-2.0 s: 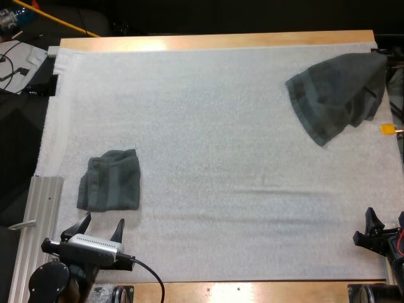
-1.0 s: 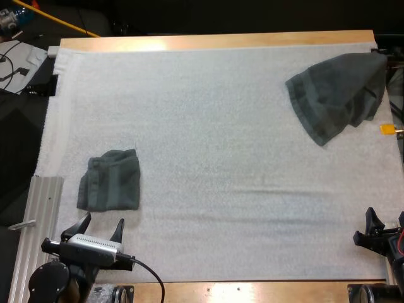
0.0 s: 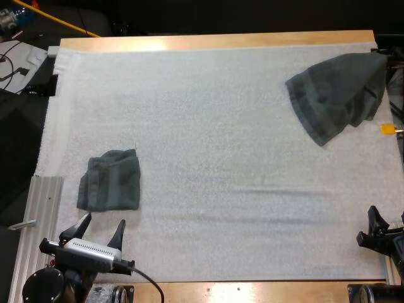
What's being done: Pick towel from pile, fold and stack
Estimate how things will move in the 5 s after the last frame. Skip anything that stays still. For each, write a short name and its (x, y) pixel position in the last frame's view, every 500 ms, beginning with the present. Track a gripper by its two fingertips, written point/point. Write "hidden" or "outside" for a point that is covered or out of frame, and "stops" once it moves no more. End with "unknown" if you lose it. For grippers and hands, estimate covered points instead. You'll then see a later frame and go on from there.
dark gray towel: (333, 94) (333, 94) (333, 94) (333, 94) (333, 94) (333, 94) (333, 94) (330, 95) (313, 104) (277, 141) (240, 178)
left gripper: (90, 213)/(124, 220) (108, 203)/(140, 221) (119, 197)/(149, 218) (124, 193)/(153, 215) stops
right gripper: (372, 206)/(403, 211) (355, 196)/(387, 192) (352, 169)/(378, 166) (341, 132)/(347, 123) (332, 128)/(334, 109) (318, 131)/(322, 113) (316, 129)/(320, 115) (311, 123)/(314, 117) (288, 125)/(291, 122) (267, 159)/(269, 156) (245, 193)/(247, 190)

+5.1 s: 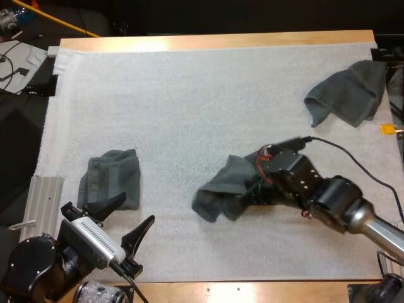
dark gray towel: (233, 186) (245, 181) (249, 181) (250, 181) (250, 181) (250, 181) (249, 180) (253, 186) (258, 191) stops
left gripper: (126, 194)/(154, 217) (126, 195)/(154, 216) (126, 195)/(154, 216) (126, 200)/(154, 222) (127, 207)/(154, 228) (128, 214)/(154, 234) (128, 216)/(154, 235) (139, 219)/(163, 238) (159, 219)/(179, 236) (188, 221)/(206, 231) (209, 220)/(224, 225)
right gripper: (241, 199)/(243, 196) (266, 186)/(266, 181) (274, 184)/(271, 174) (280, 192)/(274, 187) (283, 192)/(277, 187) (284, 189)/(280, 183) (280, 184)/(278, 180) (286, 193)/(285, 189) (292, 202)/(292, 199) (294, 206)/(294, 203) (294, 206)/(294, 203)

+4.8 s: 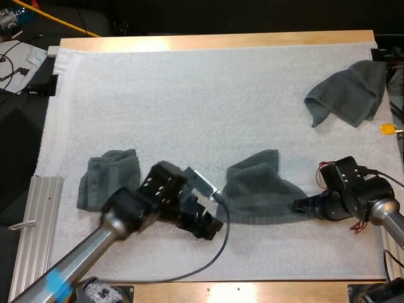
dark gray towel: (259, 193) (259, 193) (259, 193) (260, 192) (258, 191) (254, 193) (253, 212) (245, 221) (232, 213) (229, 203) (226, 192)
left gripper: (206, 220)/(222, 225) (213, 221)/(227, 225) (221, 222)/(233, 226) (229, 224)/(235, 227) (225, 219)/(231, 220) (217, 212)/(222, 212) (207, 224)/(212, 225) (199, 227)/(203, 227) (194, 211)/(198, 211) (193, 189)/(199, 191) (193, 167)/(200, 171)
right gripper: (294, 206)/(294, 203) (294, 206)/(294, 203) (294, 206)/(294, 203) (295, 206)/(294, 203) (296, 203)/(295, 199) (302, 194)/(302, 191) (298, 220)/(297, 217) (282, 230)/(282, 227) (263, 212)/(261, 207) (263, 186)/(258, 178) (263, 161)/(256, 149)

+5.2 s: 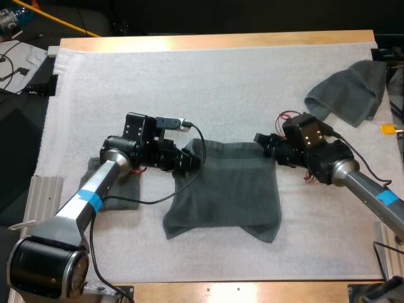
left gripper: (193, 158)/(200, 163) (182, 169)/(191, 171) (172, 181)/(182, 180) (163, 196)/(174, 194) (158, 224)/(169, 227) (158, 228)/(169, 231) (158, 229)/(169, 233) (158, 229)/(169, 233) (160, 227)/(171, 231) (167, 225)/(177, 229) (174, 224)/(182, 228)
right gripper: (263, 150)/(255, 137) (272, 166)/(265, 158) (281, 182)/(275, 178) (288, 203)/(283, 203) (285, 236)/(280, 241) (276, 239)/(270, 245) (267, 232)/(262, 234) (262, 227)/(259, 222) (259, 226)/(259, 222) (264, 229)/(264, 225) (264, 229)/(264, 225)

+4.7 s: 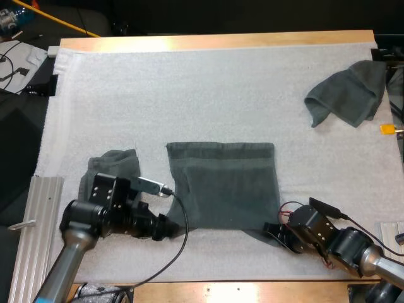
dark gray towel: (225, 189) (225, 189) (225, 189) (225, 189) (223, 199) (222, 205) (223, 189) (222, 178) (221, 175) (220, 173) (218, 172)
left gripper: (170, 225)/(180, 229) (176, 223)/(184, 228) (179, 223)/(184, 225) (183, 225)/(187, 227) (179, 237)/(183, 239) (177, 239)/(181, 241) (190, 206)/(194, 207) (186, 179)/(190, 179) (182, 169)/(189, 162) (178, 161)/(191, 148) (174, 158)/(189, 141)
right gripper: (264, 229)/(264, 225) (264, 229)/(264, 225) (264, 229)/(264, 225) (264, 229)/(264, 225) (266, 236)/(266, 233) (267, 239)/(267, 236) (272, 204)/(273, 200) (273, 180)/(275, 176) (272, 171)/(269, 163) (271, 165)/(261, 151) (271, 158)/(257, 139)

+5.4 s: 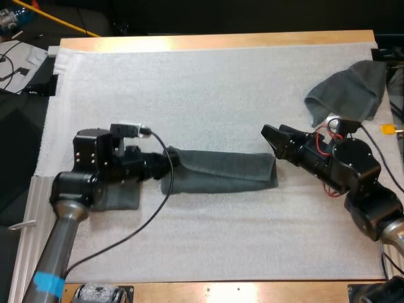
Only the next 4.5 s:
left gripper: (167, 168)/(179, 158) (160, 187)/(172, 183) (164, 206)/(175, 206) (166, 211)/(177, 212) stops
right gripper: (276, 150)/(263, 129) (274, 164)/(268, 145) (258, 178)/(253, 170) (238, 180)/(236, 178) (222, 176)/(221, 173) (217, 180)/(216, 176) (212, 174)/(211, 171) (208, 147)/(207, 144) (210, 143)/(210, 140) (217, 164)/(216, 161)

